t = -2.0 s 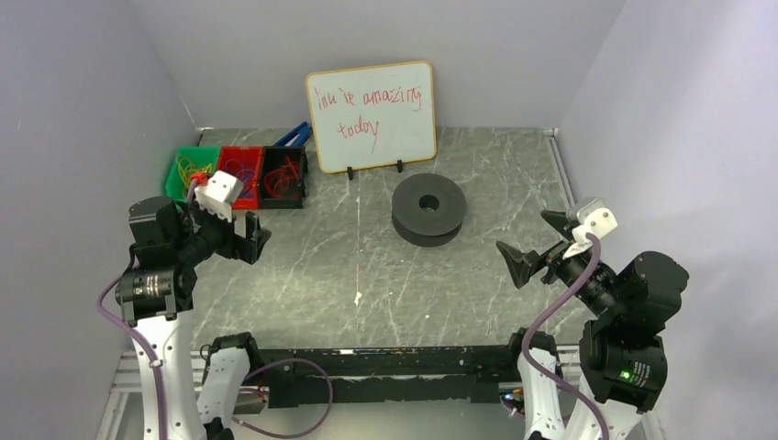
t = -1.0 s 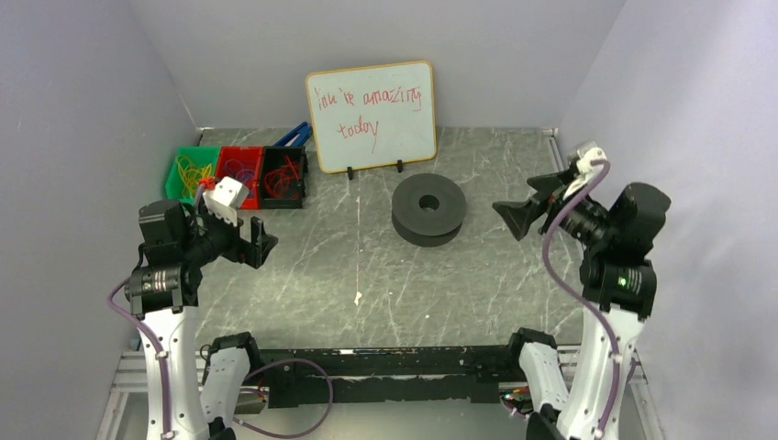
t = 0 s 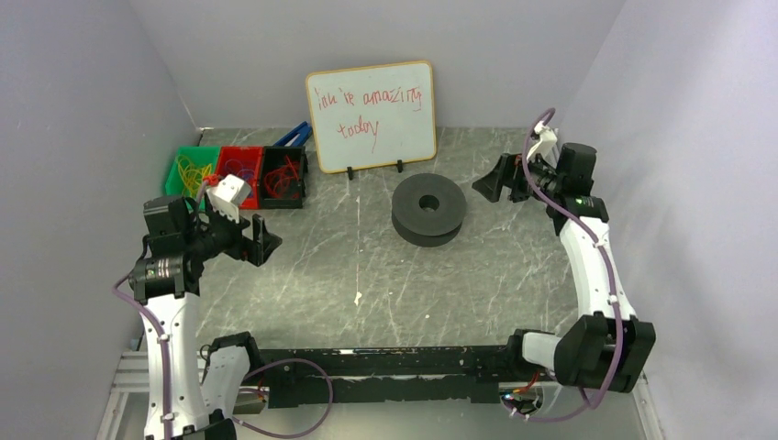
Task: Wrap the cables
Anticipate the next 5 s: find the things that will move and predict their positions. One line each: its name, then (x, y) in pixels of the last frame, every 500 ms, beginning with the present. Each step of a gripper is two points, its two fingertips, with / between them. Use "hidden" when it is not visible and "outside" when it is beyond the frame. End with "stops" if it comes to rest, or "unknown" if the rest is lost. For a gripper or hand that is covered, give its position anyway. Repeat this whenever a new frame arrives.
dark grey spool: (428, 209) (428, 209) (428, 209) (428, 209) (427, 209) (425, 207) (427, 200) (427, 189) (413, 177) stops
robot's right gripper: (474, 183)/(499, 180) (465, 195)/(487, 196) (459, 202)/(477, 208) (455, 204)/(469, 210) (450, 211)/(463, 217) (449, 216)/(453, 218) (447, 208)/(449, 209) (437, 179)/(437, 179) (405, 166)/(405, 166) (400, 165)/(405, 164) (393, 161)/(416, 154)

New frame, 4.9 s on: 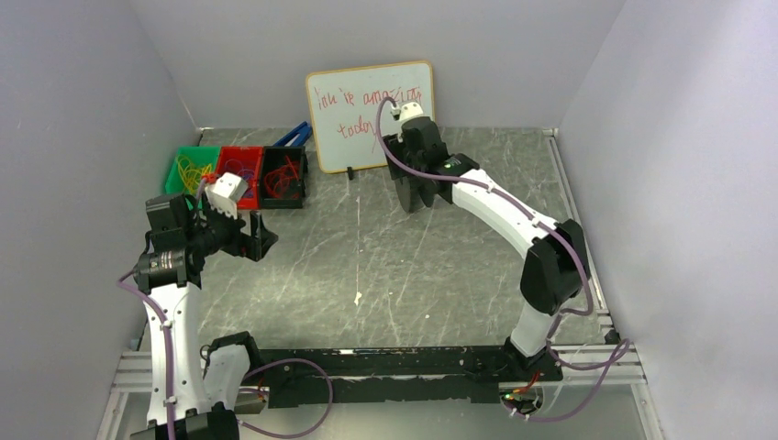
robot's left gripper: (246, 224)/(277, 236) (226, 218)/(260, 225) (198, 188)/(235, 191) (206, 176)/(241, 177) (237, 157)/(270, 159) (257, 152)/(288, 150) (277, 160)/(305, 156) (281, 170)/(302, 165) (276, 169)/(295, 163) (275, 168)/(294, 161) (282, 168)/(297, 163)
robot's right gripper: (393, 162)/(415, 155) (403, 160)/(432, 139) (441, 224)/(465, 195) (454, 224)/(480, 199) (460, 224)/(487, 202) stops

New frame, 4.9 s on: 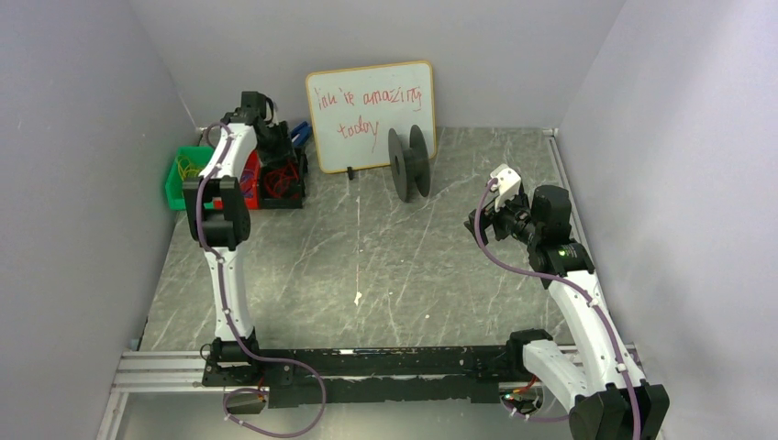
thin red cable: (281, 180) (280, 169) (279, 159) (279, 148) (271, 130) (259, 107) (274, 102) (308, 122) (355, 169) (378, 194) (381, 196)
robot's left gripper: (281, 168)/(297, 162) (289, 162)/(289, 162) (279, 126)/(279, 126) (268, 104)/(268, 104) (236, 67)/(236, 67) (230, 61)/(230, 61) (220, 16)/(220, 16) (288, 74)/(288, 74) (350, 123)/(350, 123) (371, 150)/(371, 150) (375, 157)/(375, 157)
robot's right gripper: (466, 222)/(492, 200) (466, 222)/(492, 200) (466, 222)/(493, 200) (466, 222)/(493, 200) (466, 222)/(493, 200) (466, 222)/(493, 200) (465, 223)/(492, 201) (454, 228)/(475, 197) (444, 201)/(462, 168) (416, 201)/(429, 172) (404, 201)/(415, 172)

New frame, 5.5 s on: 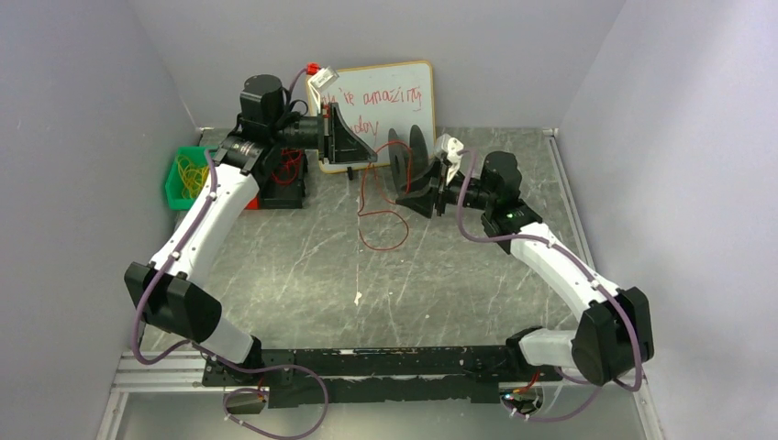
thin red cable: (384, 197) (392, 213) (403, 234) (412, 232) (421, 227) (422, 230) (422, 232) (421, 234) (431, 251) (439, 264) (438, 259)
robot's left gripper: (376, 157)/(376, 157) (368, 156)/(369, 156) (349, 141)/(369, 154) (386, 180)/(391, 218) (408, 218)/(406, 251) (411, 214)/(409, 246) (420, 231)/(417, 253) (416, 244)/(416, 244) (435, 248)/(435, 248) (432, 242)/(432, 242) (431, 231)/(431, 232)
robot's right gripper: (396, 200)/(399, 189) (407, 207)/(407, 207) (425, 238)/(425, 238) (440, 211)/(440, 211) (447, 207)/(447, 207) (448, 216)/(448, 216) (448, 217)/(448, 217) (450, 212)/(448, 214) (467, 230)/(479, 206) (485, 218)/(510, 190) (479, 224)/(498, 196)

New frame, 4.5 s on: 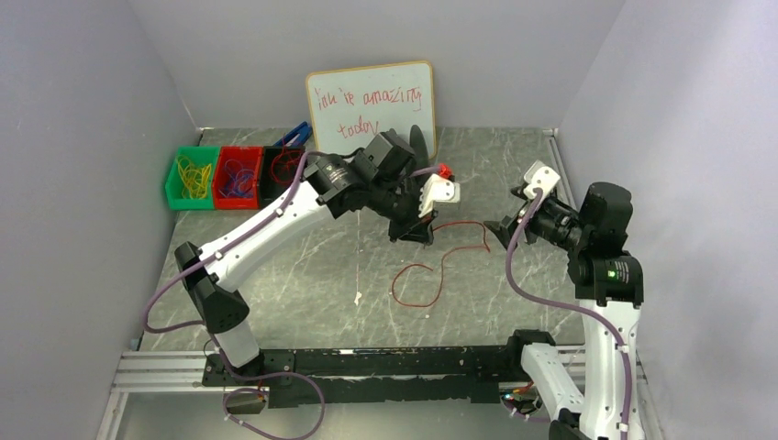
dark grey spool: (408, 163) (408, 163) (408, 163) (408, 163) (408, 163) (409, 163) (409, 164) (406, 169) (410, 189) (411, 196) (402, 178)
thin red cable: (439, 264) (438, 259) (439, 253) (449, 244) (456, 237) (457, 238) (456, 239) (454, 239) (450, 237) stops
whiteboard with red writing: (371, 117) (371, 117) (371, 117) (371, 117) (371, 117) (371, 117) (371, 117) (375, 120) (394, 134) (403, 141) (385, 127)
robot's left gripper: (432, 242)/(432, 242) (431, 232)/(431, 232) (436, 235)/(436, 235) (428, 197)/(439, 225) (384, 149)/(412, 163) (379, 157)/(406, 163) (385, 158)/(409, 163) (393, 163)/(395, 164) (387, 179)/(387, 179) (392, 192)/(392, 192) (380, 168)/(380, 168)
robot's right gripper: (485, 220)/(509, 191) (480, 222)/(500, 194) (475, 211)/(483, 200) (488, 194)/(488, 194) (503, 186)/(503, 186) (507, 191)/(507, 191) (504, 193)/(504, 193) (498, 196)/(498, 196) (487, 195)/(487, 195) stops

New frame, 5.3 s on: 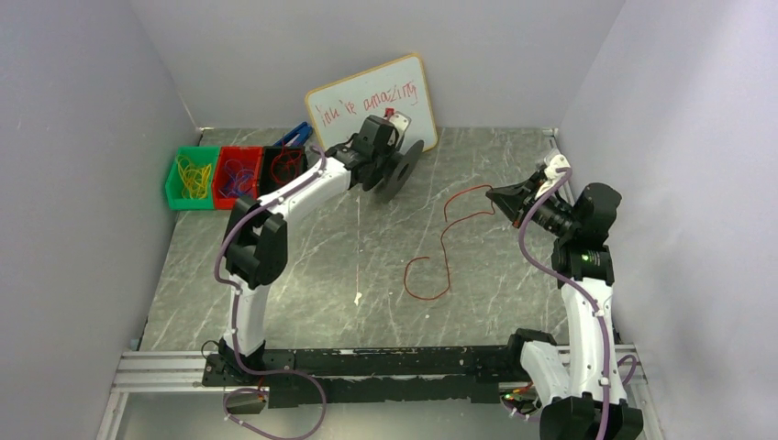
dark grey spool: (394, 168) (388, 165) (393, 181) (405, 206) (412, 222) (412, 222) (412, 223) (410, 224) stops
thin red cable: (447, 241) (447, 241) (448, 240) (448, 238) (446, 234) (439, 232) (434, 234) (426, 238) (419, 239) (416, 240) (411, 241)
robot's left gripper: (374, 161)/(374, 161) (371, 162)/(371, 162) (361, 171)/(361, 171) (378, 195)/(378, 195) (393, 213)/(393, 213) (392, 212)/(393, 213) (389, 207)/(396, 216) (389, 213)/(396, 221) (389, 217)/(397, 226) (386, 217)/(397, 225) (376, 211)/(389, 214)
robot's right gripper: (488, 191)/(488, 191) (489, 191)/(489, 191) (489, 192)/(489, 192) (488, 193)/(488, 193) (481, 182)/(481, 182) (465, 174)/(465, 174) (450, 183)/(450, 183) (442, 192)/(442, 192) (442, 196)/(442, 196) (442, 203)/(442, 203) (437, 192)/(437, 192)

